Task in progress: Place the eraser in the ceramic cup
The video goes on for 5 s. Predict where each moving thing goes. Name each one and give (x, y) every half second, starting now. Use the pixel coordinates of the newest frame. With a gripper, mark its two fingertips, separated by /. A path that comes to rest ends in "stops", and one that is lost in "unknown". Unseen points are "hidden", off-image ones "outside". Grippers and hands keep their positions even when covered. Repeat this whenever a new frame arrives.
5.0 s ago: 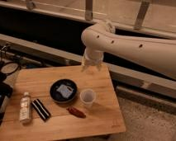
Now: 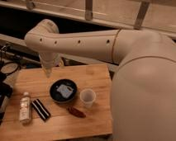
robot's right gripper: (47, 78)/(62, 67) (43, 78)/(58, 68) (40, 80)/(54, 68) (37, 80)/(52, 69) (34, 82)/(49, 70) (32, 84)/(47, 72) (31, 85)/(46, 74) (31, 94)/(46, 86) (29, 95)/(45, 86) (29, 97)/(44, 88) (28, 99)/(43, 90)

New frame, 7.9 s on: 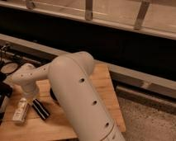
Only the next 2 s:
black eraser with white stripe: (41, 109) (37, 112) (37, 108) (38, 108) (40, 108)
robot's right gripper: (33, 103)/(34, 102) (31, 103)/(33, 102) (30, 99)/(33, 97) (26, 103)/(38, 95) (23, 107)/(40, 94)

